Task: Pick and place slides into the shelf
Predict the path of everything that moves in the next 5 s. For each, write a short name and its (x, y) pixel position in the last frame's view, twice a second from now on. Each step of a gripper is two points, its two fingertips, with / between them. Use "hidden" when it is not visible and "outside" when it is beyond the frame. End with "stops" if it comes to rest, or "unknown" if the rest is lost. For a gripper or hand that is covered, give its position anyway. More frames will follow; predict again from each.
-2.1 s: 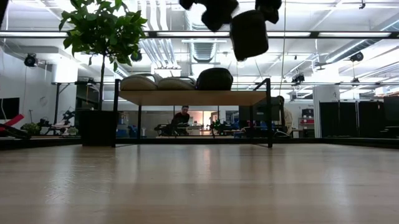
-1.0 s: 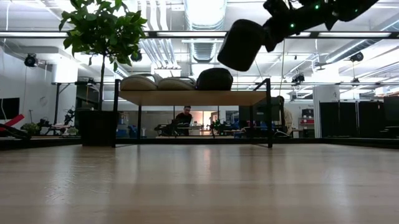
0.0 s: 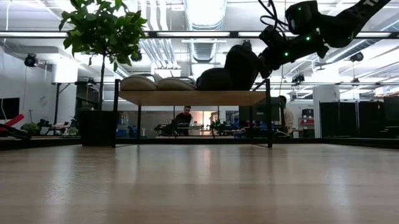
black slide sandal: (242, 68) (247, 66) (254, 68) (251, 73) (247, 76) (247, 77) (249, 77) (248, 77) (246, 76) (244, 76) (242, 76)
black slide sandal: (214, 80) (214, 80) (214, 80) (214, 80) (212, 80) (212, 80) (212, 80) (211, 80) (206, 80) stops
white slide sandal: (176, 84) (176, 84) (176, 84) (176, 84) (175, 84) (175, 84) (175, 84) (174, 84) (171, 84) stops
white slide sandal: (140, 83) (140, 83) (140, 83) (140, 83) (138, 83) (138, 83) (138, 83) (138, 83) (134, 83) stops
wooden shelf with black frame: (192, 106) (192, 106) (192, 106) (192, 106) (191, 106) (190, 106) (190, 106) (190, 106) (186, 106) stops
robot's right gripper: (246, 70)/(246, 70) (253, 62)/(253, 62) (259, 62)/(259, 62) (254, 65)/(254, 65) (244, 74)/(244, 74) (251, 67)/(251, 67) (245, 72)/(245, 72) (241, 70)/(241, 70) (239, 69)/(239, 69) stops

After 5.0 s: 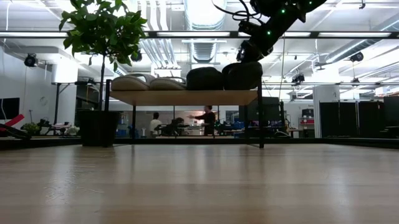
black slide sandal: (242, 76) (240, 65) (236, 57) (235, 62) (239, 69) (244, 75) (246, 75) (247, 72) (241, 75) (237, 75) (237, 75)
black slide sandal: (204, 79) (205, 79) (206, 80) (206, 80) (206, 80) (206, 80) (206, 80) (206, 80) (201, 80) (196, 80) (196, 80)
white slide sandal: (168, 84) (168, 84) (168, 84) (168, 84) (168, 84) (168, 84) (168, 84) (168, 84) (163, 84) (158, 84) (158, 84)
white slide sandal: (132, 83) (132, 83) (132, 83) (132, 83) (132, 83) (132, 83) (132, 83) (132, 83) (126, 83) (121, 83) (121, 83)
wooden shelf with black frame: (184, 106) (184, 106) (184, 106) (184, 106) (184, 106) (184, 106) (184, 106) (184, 106) (178, 106) (173, 106) (173, 106)
robot's right gripper: (238, 69)/(238, 69) (239, 63)/(239, 63) (237, 55)/(237, 55) (237, 57)/(237, 57) (242, 66)/(242, 66) (248, 70)/(248, 70) (245, 69)/(245, 69) (248, 63)/(248, 63) (241, 74)/(241, 74) (240, 65)/(240, 65) (238, 64)/(238, 64)

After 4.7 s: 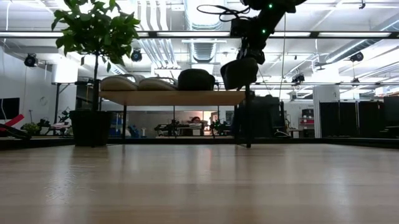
black slide sandal: (239, 73) (235, 76) (230, 79) stops
robot's right gripper: (239, 64)/(239, 64) (233, 70)/(233, 70) (226, 73)/(226, 73) (227, 73)/(227, 72) (230, 70)/(230, 66) (216, 52)/(215, 51) (202, 57)/(202, 53) (187, 39)/(188, 36) (167, 61)/(168, 56) (163, 71)/(164, 67) (161, 66)/(162, 62)

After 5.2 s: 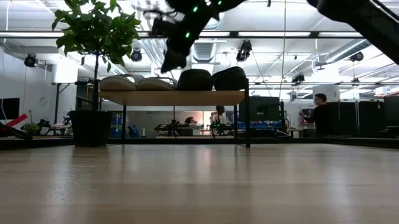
robot's right gripper: (161, 71)/(163, 66) (162, 75)/(163, 70) (157, 71)/(159, 65) (155, 67)/(157, 61) (158, 78)/(159, 71) (161, 80)/(162, 74) (160, 75)/(160, 75) (161, 70)/(161, 70) (161, 71)/(161, 71) (160, 69)/(160, 69) (156, 71)/(157, 69)

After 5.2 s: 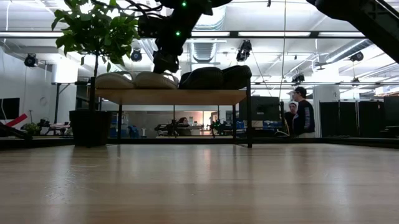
black slide sandal: (201, 79) (201, 79) (201, 79) (201, 79) (197, 74) (193, 72) (194, 74) (194, 76) stops
robot's right gripper: (155, 72)/(156, 67) (176, 55)/(177, 50) (193, 70)/(192, 66) (192, 76)/(192, 73) (189, 72)/(189, 72) (189, 70)/(189, 70) (186, 70)/(190, 65) (205, 57)/(207, 51) (217, 72)/(214, 65) (223, 76)/(221, 70) (224, 78)/(224, 77)

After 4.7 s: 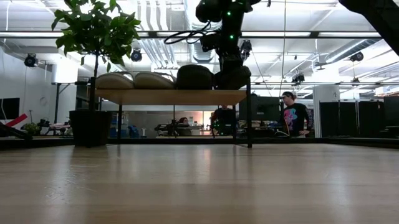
black slide sandal: (233, 78) (231, 77) (225, 72) (220, 68) (219, 67) (218, 67) (218, 67) stops
black slide sandal: (195, 77) (194, 78) (186, 77) (179, 76) stops
white slide sandal: (155, 81) (155, 81) (145, 80) (138, 79) stops
white slide sandal: (117, 81) (117, 81) (107, 80) (99, 79) stops
wooden shelf with black frame: (171, 105) (171, 105) (164, 105) (157, 105) stops
small tree in black pot: (95, 70) (95, 70) (89, 70) (84, 70) stops
robot's right gripper: (224, 77)/(222, 72) (222, 78)/(222, 78) (218, 76)/(218, 76) (212, 70)/(212, 70) (214, 68)/(214, 68) (215, 68)/(215, 68) (210, 61)/(210, 61) (215, 70)/(215, 69) (215, 69)/(215, 69) (215, 72)/(215, 72) (215, 71)/(220, 68)

